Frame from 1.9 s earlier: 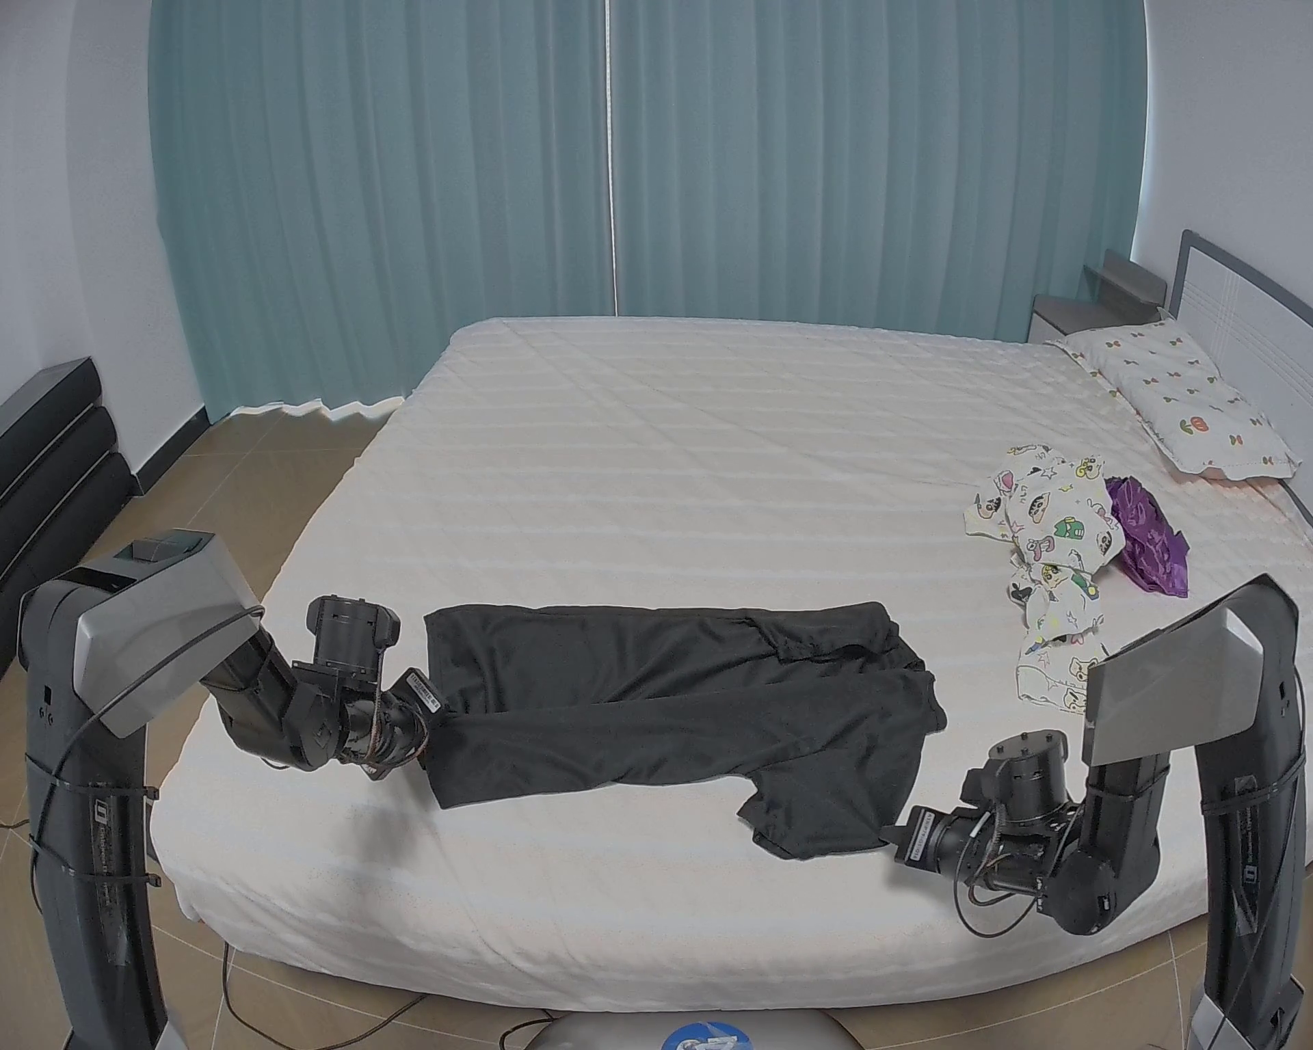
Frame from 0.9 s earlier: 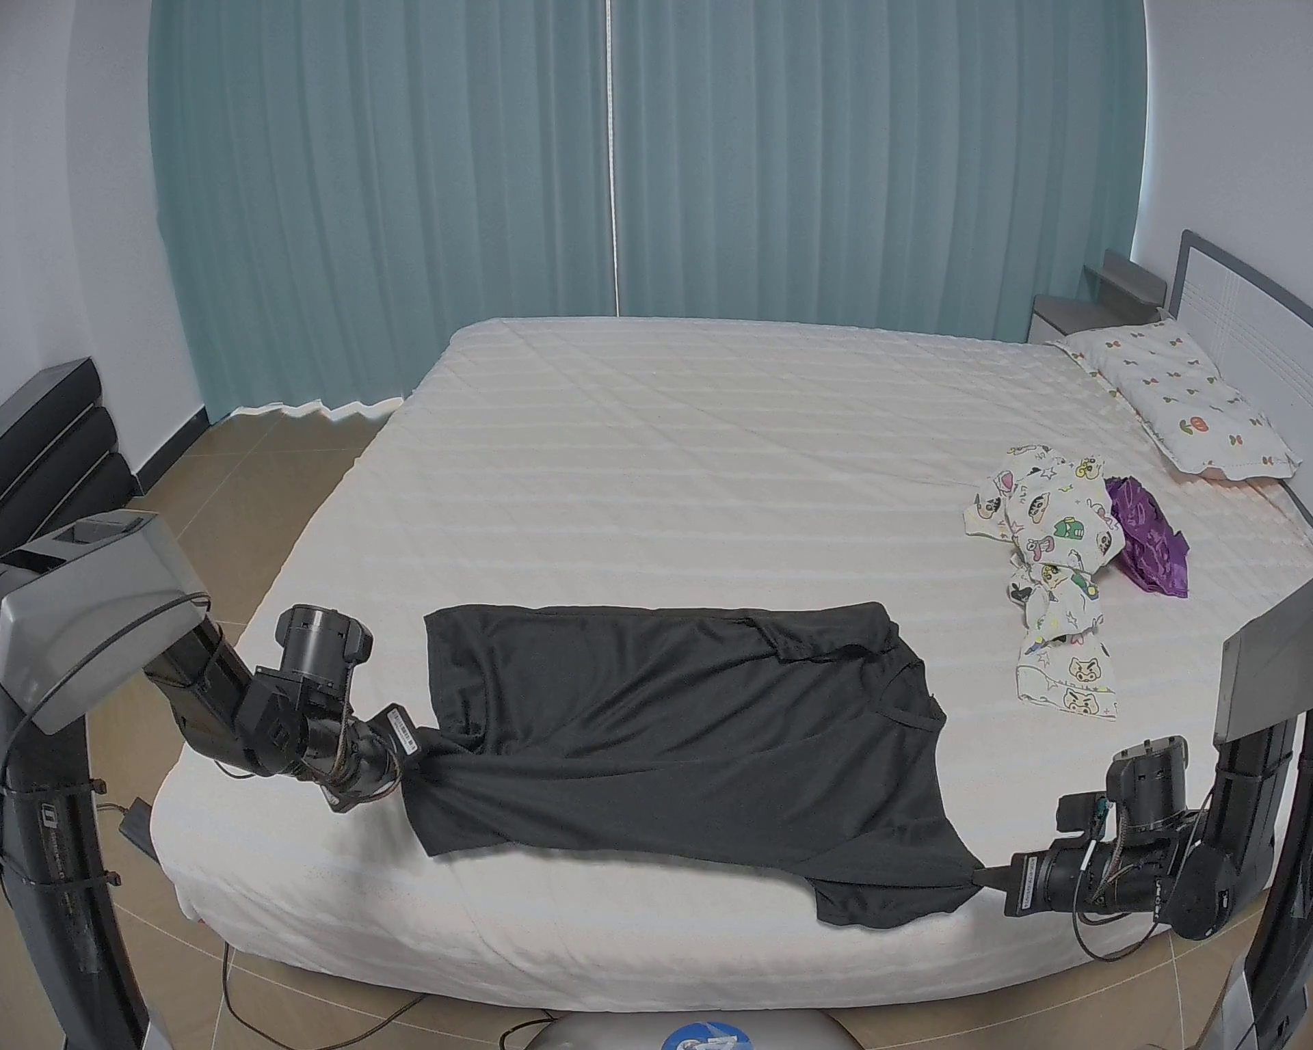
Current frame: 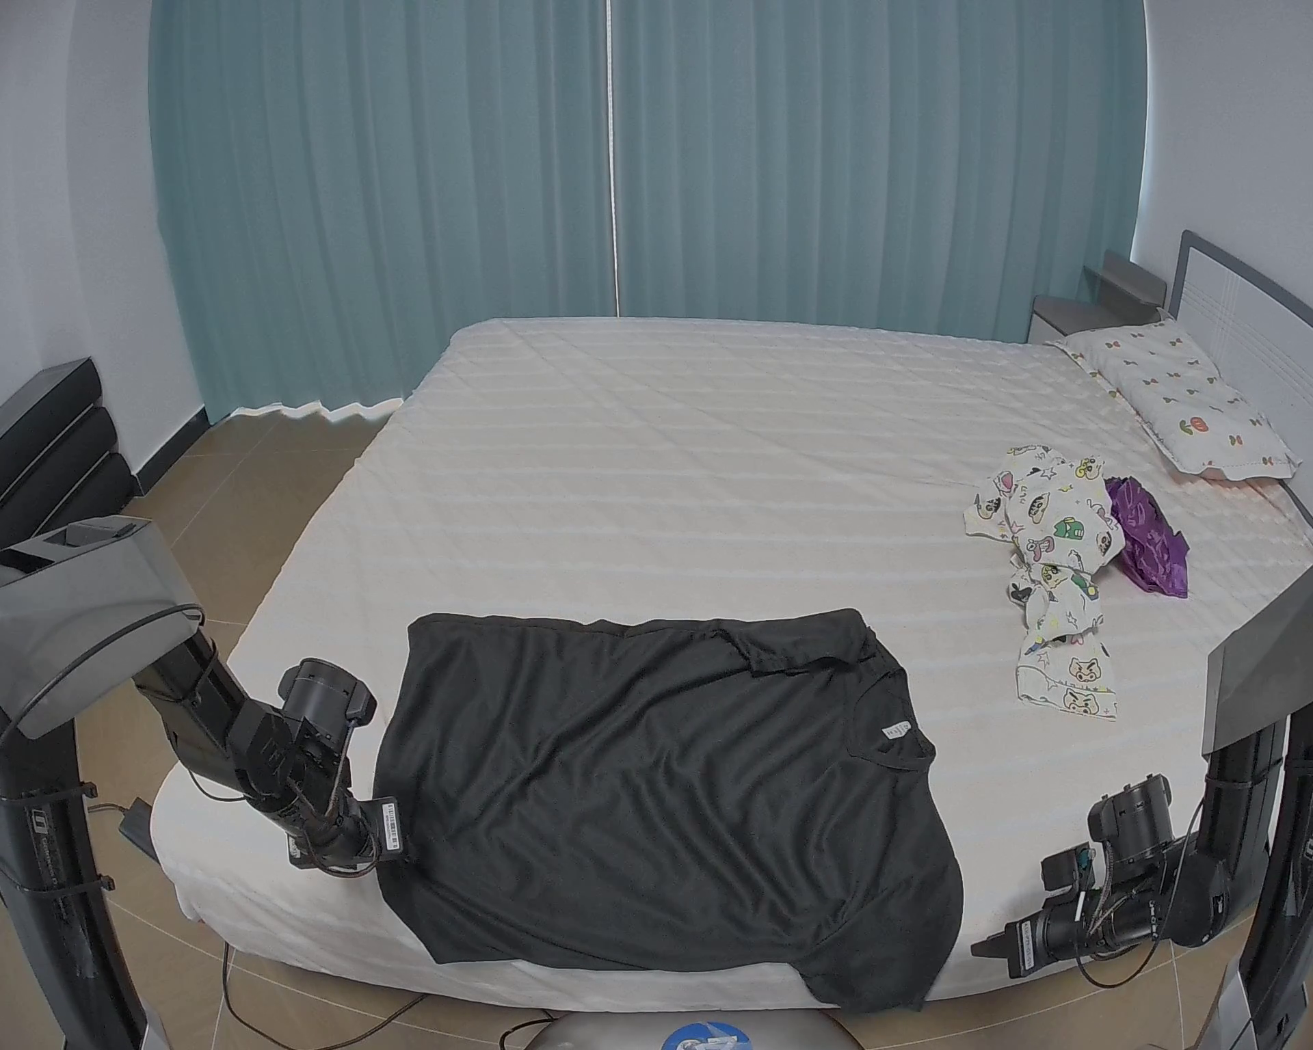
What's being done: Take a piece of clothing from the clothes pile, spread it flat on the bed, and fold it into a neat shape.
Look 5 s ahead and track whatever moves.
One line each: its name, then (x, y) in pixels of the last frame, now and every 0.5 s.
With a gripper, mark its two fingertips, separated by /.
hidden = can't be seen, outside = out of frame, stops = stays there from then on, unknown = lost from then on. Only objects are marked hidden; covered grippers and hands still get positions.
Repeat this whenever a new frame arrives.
robot's left gripper: (352, 863)/(420, 855) (369, 830)/(443, 786) (380, 774)/(438, 709) stops
robot's right gripper: (972, 943)/(996, 933) (936, 813)/(1001, 820) (895, 743)/(955, 763) (937, 755)/(940, 757) (977, 771)/(980, 772) (942, 697)/(1000, 725) (894, 656)/(953, 684) (905, 667)/(908, 669) (949, 632)/(952, 634) (938, 618)/(977, 654) (880, 590)/(929, 640)

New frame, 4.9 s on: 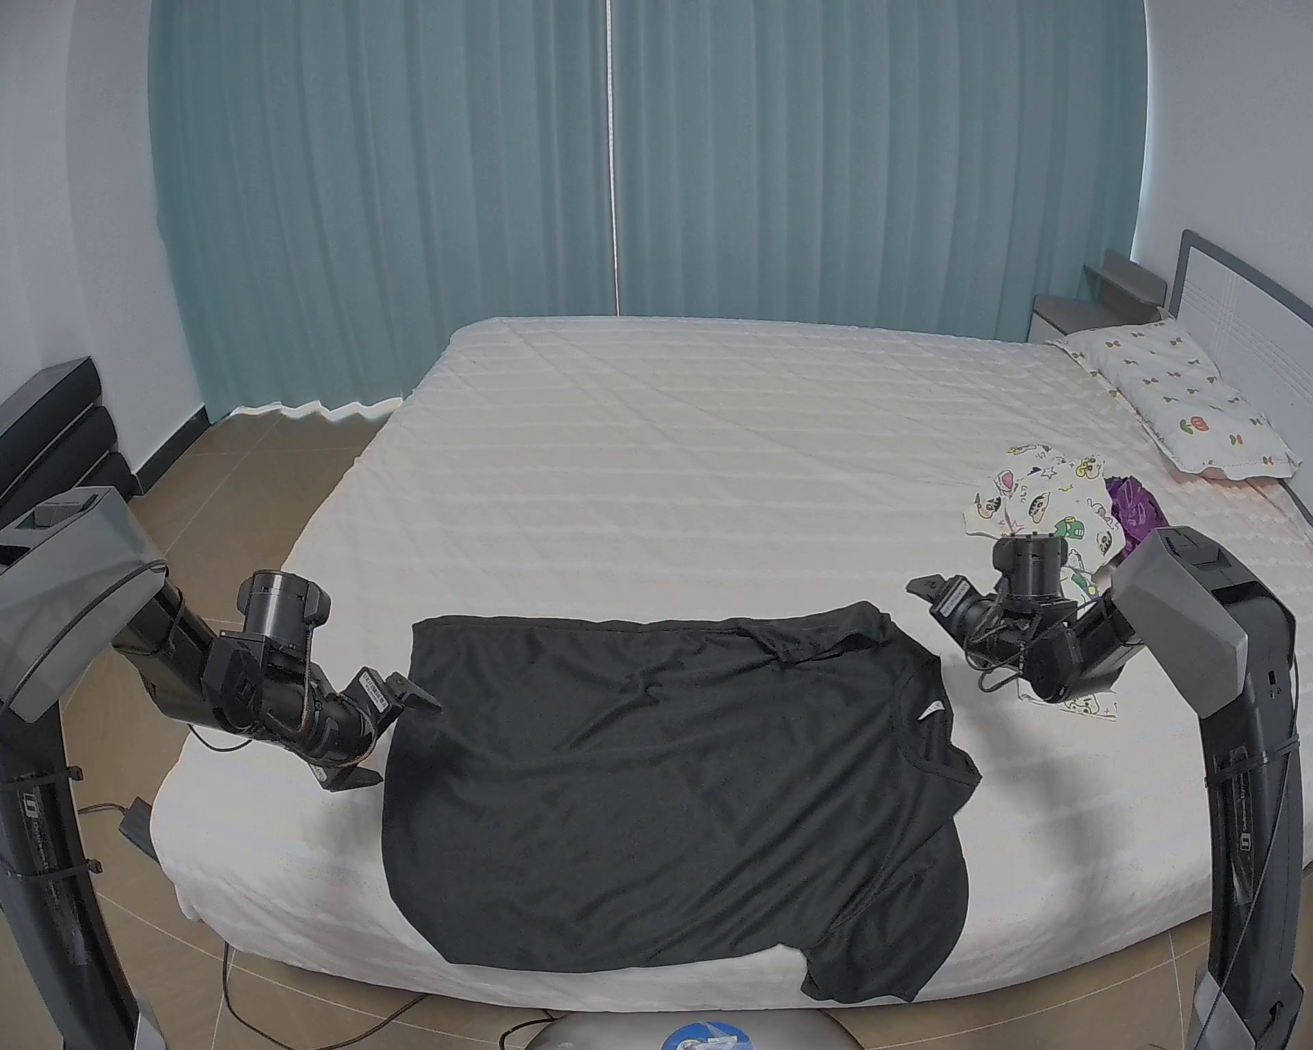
black T-shirt: (683, 794) (684, 794) (687, 794) (699, 795) (710, 796) stops
robot's right gripper: (903, 583)/(950, 634) (848, 608)/(899, 658) (849, 613)/(901, 663) (850, 610)/(902, 660) (847, 602)/(897, 655) (842, 544)/(880, 606) (866, 475)/(894, 538) (881, 548)/(927, 594) (902, 587)/(951, 639) (942, 650)/(994, 704) (948, 651)/(1004, 693)

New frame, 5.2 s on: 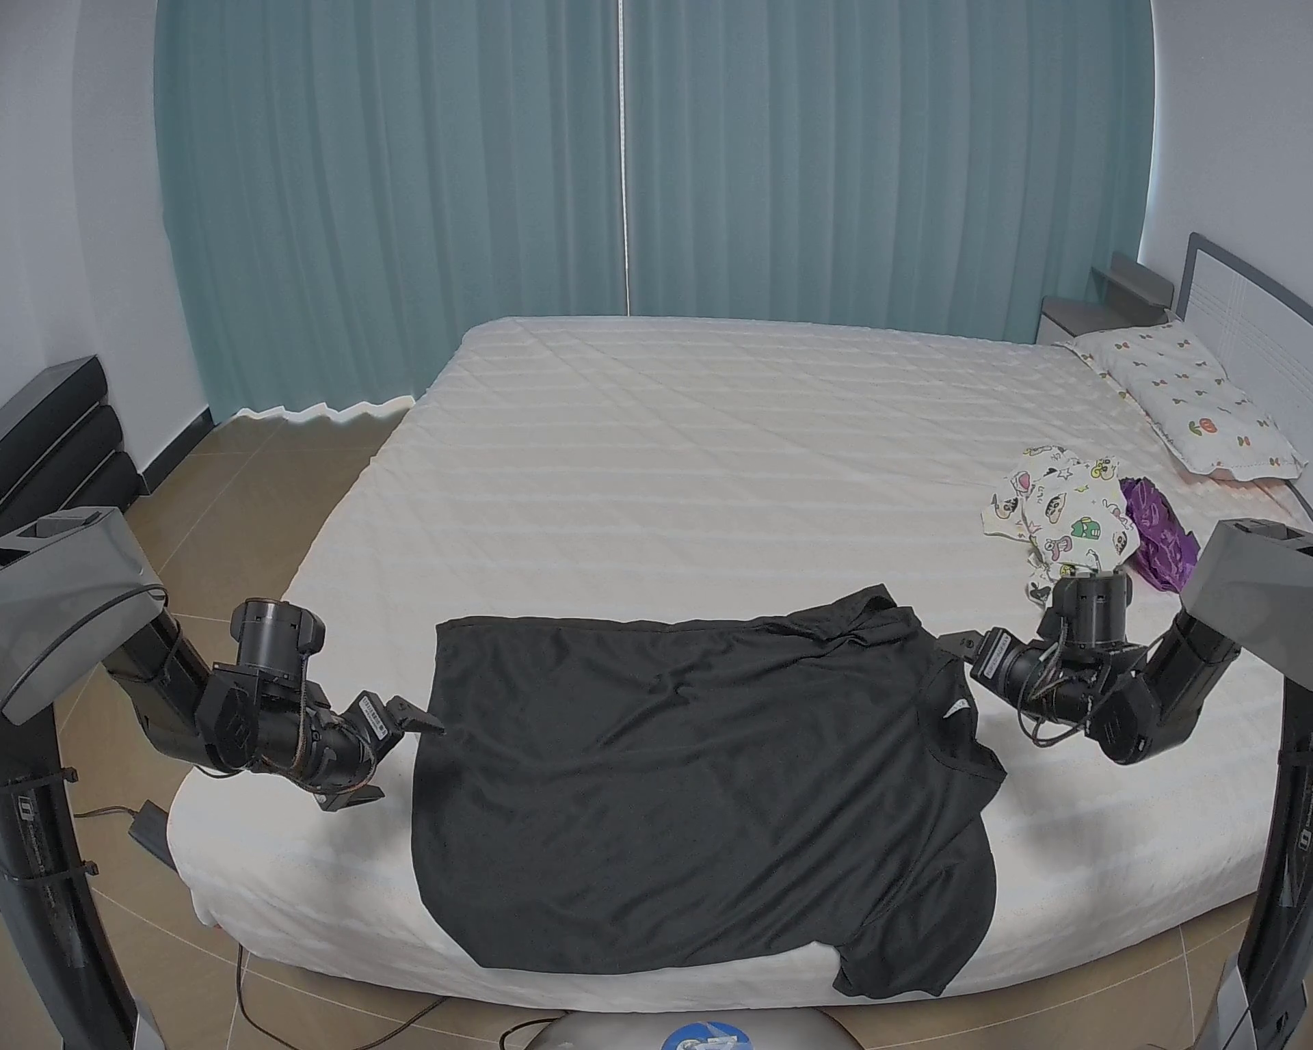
robot's left gripper: (383, 789)/(440, 727) (384, 787)/(441, 725) (384, 787)/(441, 725) (383, 711)/(435, 644) (401, 635)/(454, 577) (428, 656)/(484, 607) (461, 630)/(464, 627) (445, 568)/(446, 564) (439, 553)/(441, 549) (434, 583)/(461, 534) (410, 627)/(447, 559)
robot's right gripper: (942, 632)/(999, 672) (925, 631)/(983, 658) (946, 651)/(950, 653) (957, 626)/(960, 629) (933, 626)/(984, 664) (928, 621)/(980, 659) (918, 592)/(971, 631) (859, 576)/(911, 619) (890, 580)/(939, 624) (911, 583)/(960, 629) (937, 591)/(988, 639)

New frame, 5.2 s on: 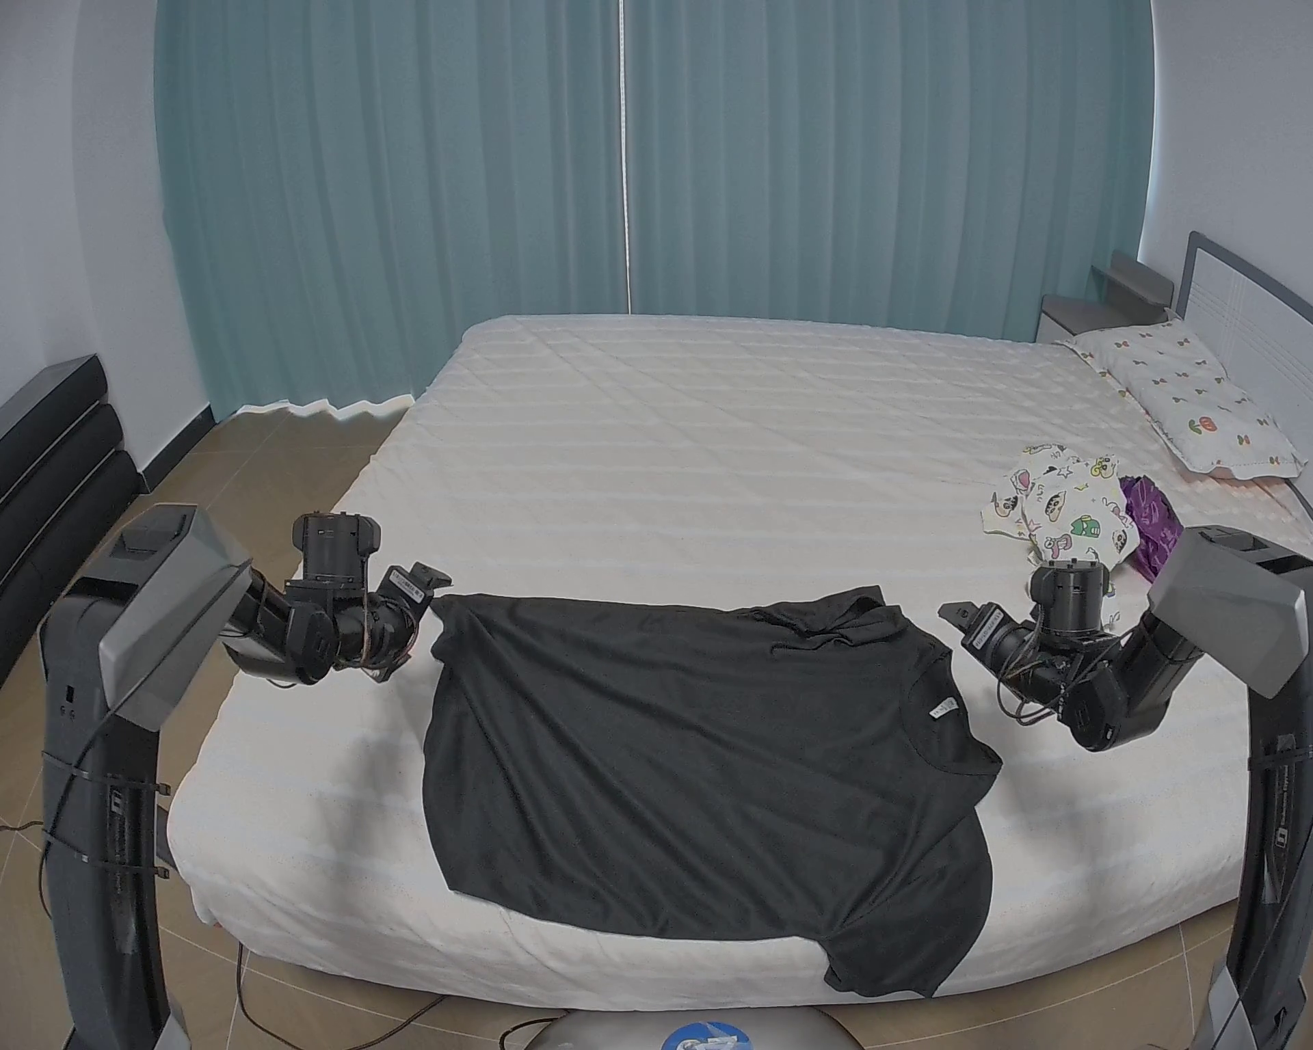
black T-shirt: (714, 773) (712, 736) (712, 730) (711, 730) (710, 730) (705, 731) (700, 732) (697, 732) (701, 735) (701, 745) (698, 755)
robot's left gripper: (406, 660)/(447, 590) (399, 799)/(459, 738) (446, 816)/(520, 768) (453, 830)/(531, 786) (462, 822)/(467, 820) (441, 848)/(447, 845) (442, 852)/(447, 849) (442, 851)/(447, 849) (441, 853)/(447, 850) (432, 882)/(438, 881) (424, 890)/(452, 882)
robot's right gripper: (948, 610)/(1000, 660) (979, 666)/(1024, 724) (984, 713)/(1022, 773) (983, 716)/(1021, 777) (981, 719)/(1019, 779) (968, 750)/(1010, 804) (920, 793)/(975, 830) (910, 789)/(942, 803) (961, 815)/(965, 816) (981, 843)/(985, 844) (966, 839)/(1000, 848)

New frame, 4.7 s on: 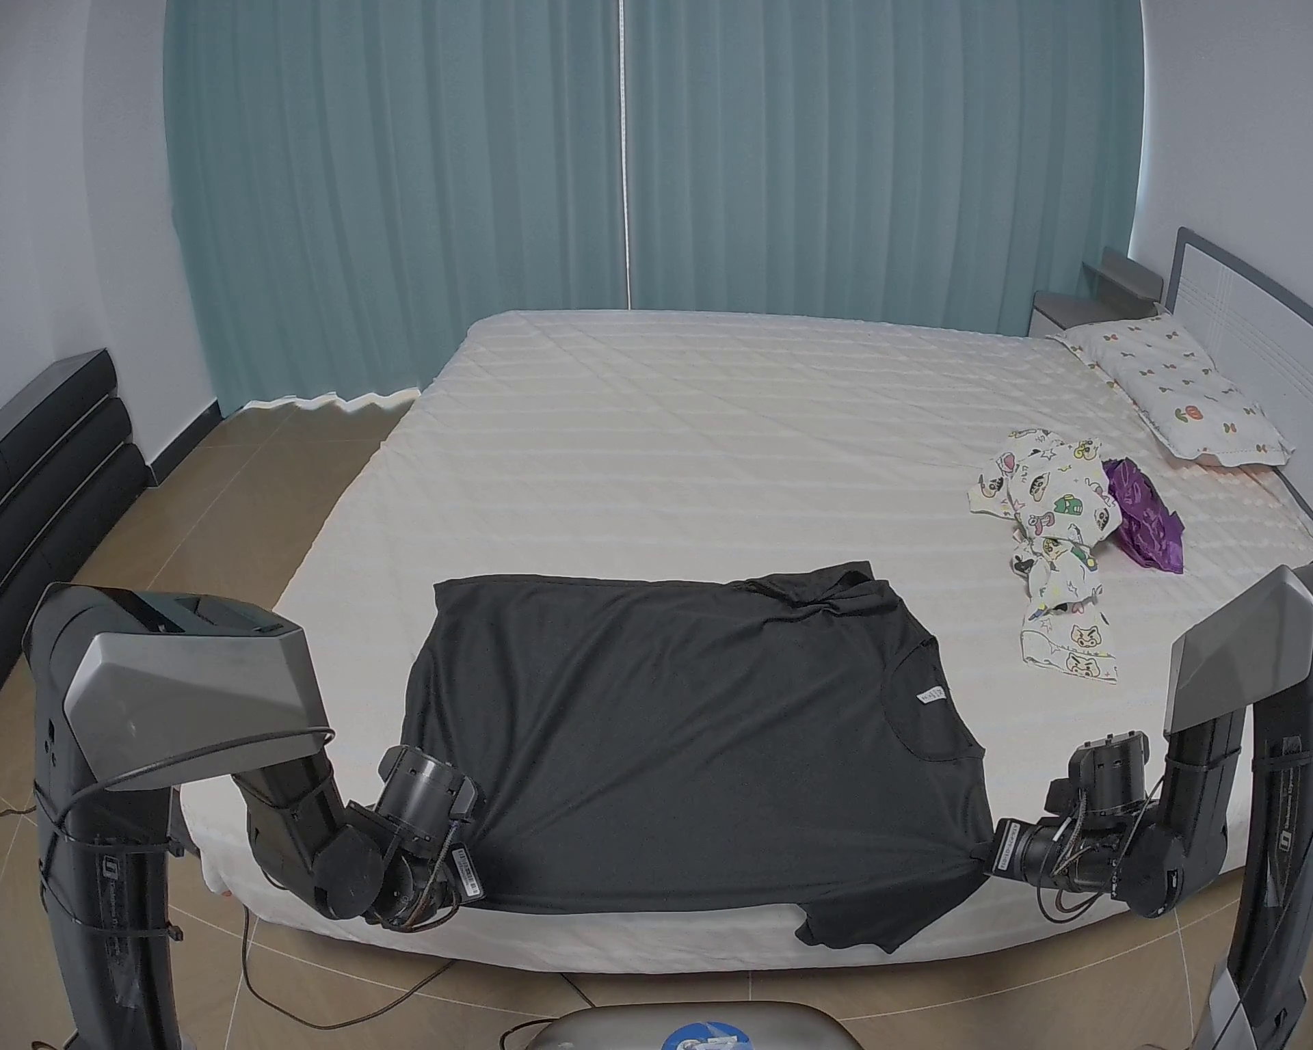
black T-shirt: (700, 751) (697, 757) (699, 757) (707, 760) (714, 762) (713, 773) (712, 793) (711, 806) (710, 830) stops
robot's left gripper: (434, 885)/(440, 884) (396, 893)/(483, 870) (406, 864)/(495, 830) (384, 838)/(470, 802) (383, 829)/(467, 793) (387, 834)/(469, 797) (389, 836)/(471, 799) (395, 835)/(473, 792) stops
robot's right gripper: (982, 845)/(986, 846) (949, 821)/(1012, 840) (951, 751)/(1011, 778) (910, 685)/(972, 718) (891, 638)/(946, 686) (876, 613)/(927, 666) (838, 598)/(891, 650) (809, 604)/(863, 654) (801, 609)/(855, 658) (802, 540)/(841, 602) (817, 503)/(854, 561)

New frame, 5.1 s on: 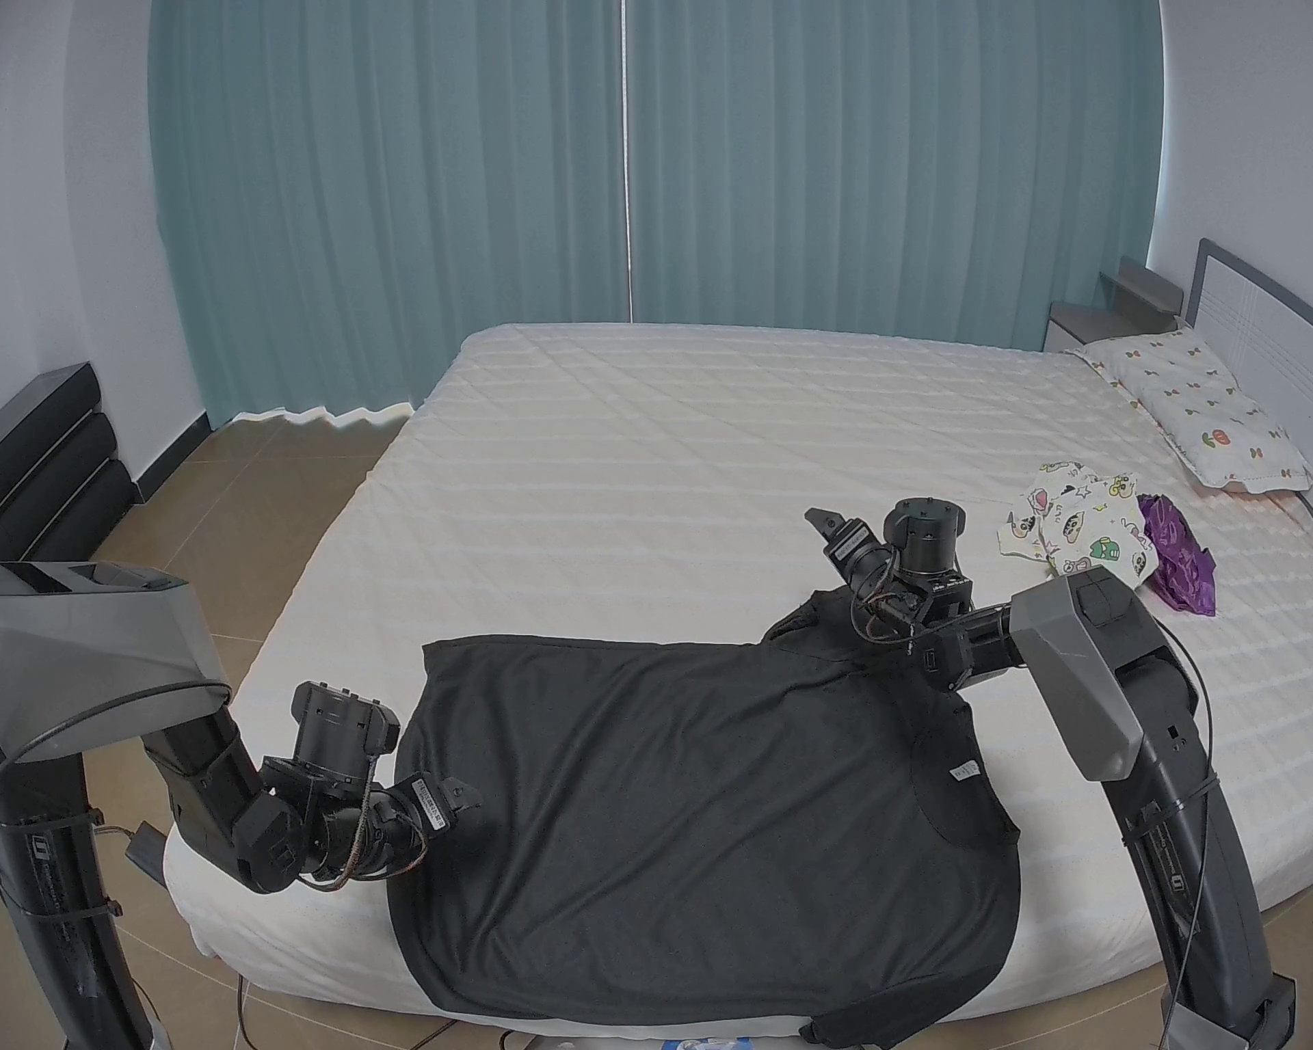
black T-shirt: (714, 824) (714, 824) (714, 824) (715, 822) (716, 821) (717, 813) (716, 771) (712, 753) stops
robot's left gripper: (399, 840)/(478, 798) (400, 843)/(479, 802) (400, 844)/(479, 802) (401, 843)/(479, 802) (401, 845)/(480, 804) (403, 849)/(483, 808) (402, 860)/(484, 821) (406, 879)/(492, 859) (414, 895)/(501, 883) (433, 878)/(491, 868) (450, 853)/(457, 852)
robot's right gripper: (821, 516)/(863, 569) (873, 575)/(924, 615) (885, 607)/(894, 613) (898, 573)/(902, 575) (879, 554)/(927, 594) (906, 578)/(959, 620) (941, 649)/(997, 693) (965, 717)/(1015, 767) (966, 734)/(1016, 784) (965, 734)/(1015, 785) (948, 766)/(1003, 802)

